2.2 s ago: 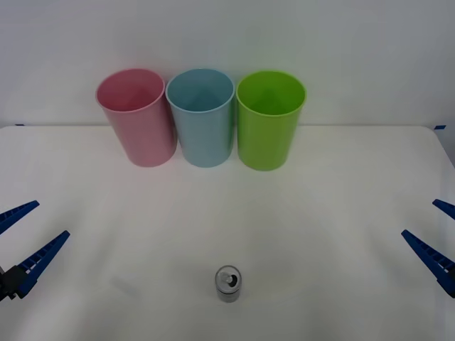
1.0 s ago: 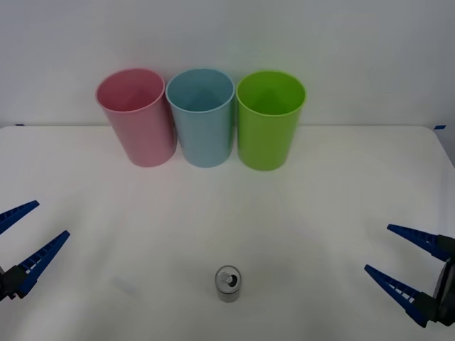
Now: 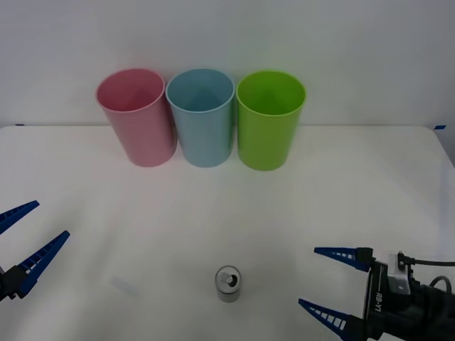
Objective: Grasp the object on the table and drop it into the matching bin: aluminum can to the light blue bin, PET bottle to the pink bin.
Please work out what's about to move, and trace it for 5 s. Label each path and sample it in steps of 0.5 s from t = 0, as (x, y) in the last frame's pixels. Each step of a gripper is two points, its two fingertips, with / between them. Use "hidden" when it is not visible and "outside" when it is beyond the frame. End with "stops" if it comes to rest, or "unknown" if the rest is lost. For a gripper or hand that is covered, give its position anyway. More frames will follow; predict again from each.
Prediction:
silver aluminum can: (228, 283) (228, 283) (228, 283) (228, 283) (228, 283) (228, 283) (229, 281) (228, 277) (229, 262) (232, 230) (234, 186)
robot's right gripper: (304, 297)/(318, 251) (272, 304)/(286, 256) (261, 314)/(275, 264) (243, 315)/(257, 265) (226, 310)/(242, 262) (214, 306)/(231, 260) (214, 299)/(228, 263) (219, 280)/(220, 277) (215, 266)/(216, 264) (220, 232)/(222, 230) (219, 182)/(221, 180)

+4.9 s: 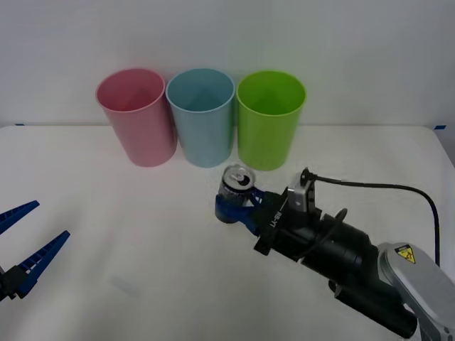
silver aluminum can: (235, 194) (224, 135) (207, 81) (201, 59) hidden hidden hidden hidden hidden hidden hidden
robot's right gripper: (220, 190)/(221, 188) (210, 125)/(212, 123) (194, 74)/(196, 73) (191, 46)/(193, 46) (189, 47)/(192, 46) (178, 48)/(202, 45) (170, 49)/(214, 43) (180, 82)/(223, 65) (217, 146)/(255, 118) (268, 203)/(299, 167) (320, 244)/(348, 203)

